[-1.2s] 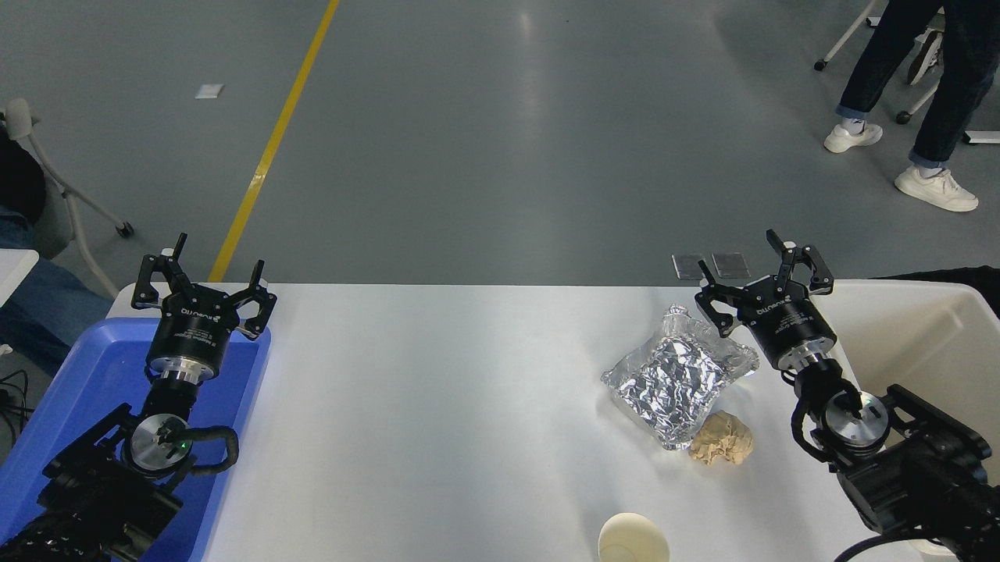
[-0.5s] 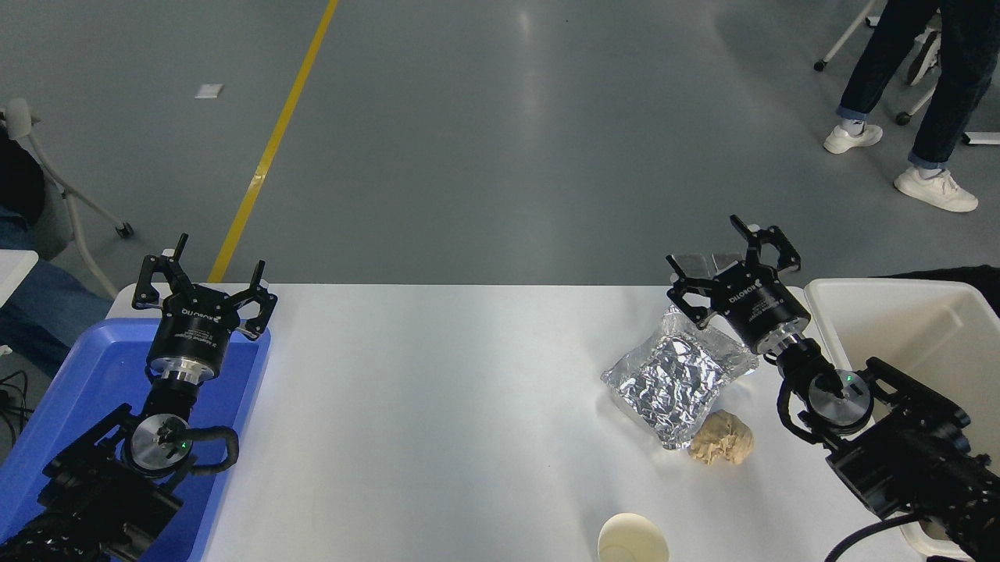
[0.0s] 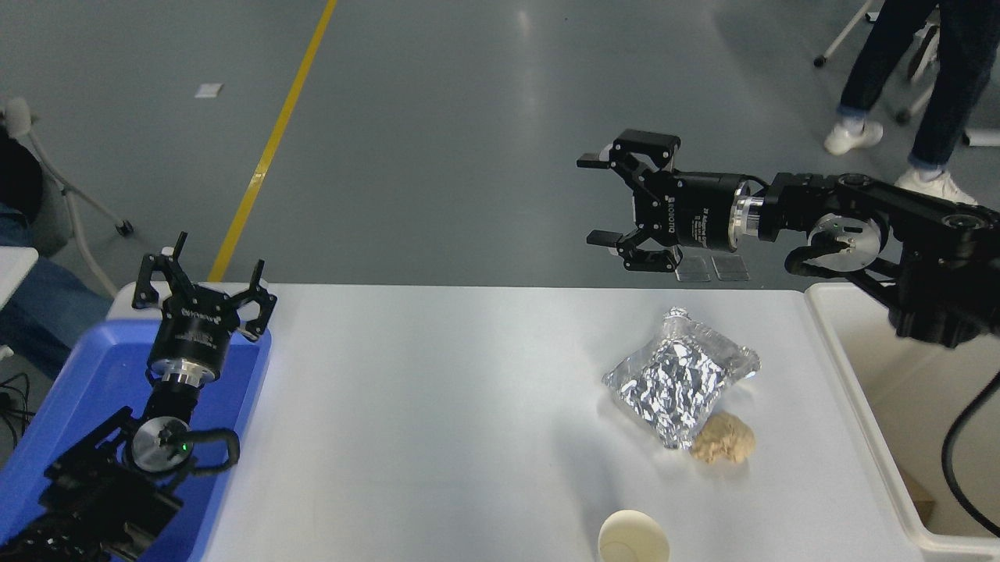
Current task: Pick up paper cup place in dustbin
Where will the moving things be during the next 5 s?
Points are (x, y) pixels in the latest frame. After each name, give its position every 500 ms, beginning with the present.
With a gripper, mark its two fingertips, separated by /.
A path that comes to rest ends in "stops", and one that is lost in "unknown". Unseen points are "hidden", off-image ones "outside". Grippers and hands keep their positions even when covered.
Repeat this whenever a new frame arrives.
paper cup: (633, 540) (633, 540) (633, 540) (633, 540) (633, 540) (633, 540) (635, 542) (649, 548) (659, 508) (685, 422) (729, 323)
robot's right gripper: (570, 174)/(586, 241) (627, 316)/(698, 327) (688, 359)/(781, 351) (697, 396)/(792, 395) (669, 491)/(751, 502) (646, 535)/(717, 554) outside outside outside (728, 416)/(728, 416) (765, 317)/(765, 317)

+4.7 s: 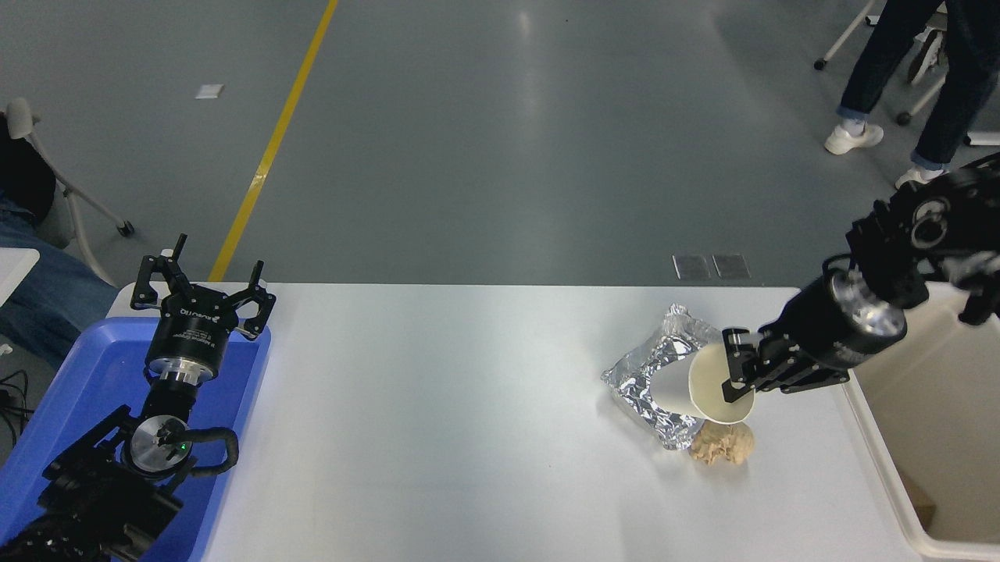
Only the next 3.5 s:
paper cup: (703, 384) (746, 281) (913, 261) (978, 333) (959, 407) hidden hidden hidden
robot's right gripper: (751, 366)/(751, 366) (780, 302)/(780, 302) (935, 265)/(935, 265) outside (973, 417)/(998, 427) (927, 403)/outside (820, 328)/(890, 341) (657, 344)/(733, 348)

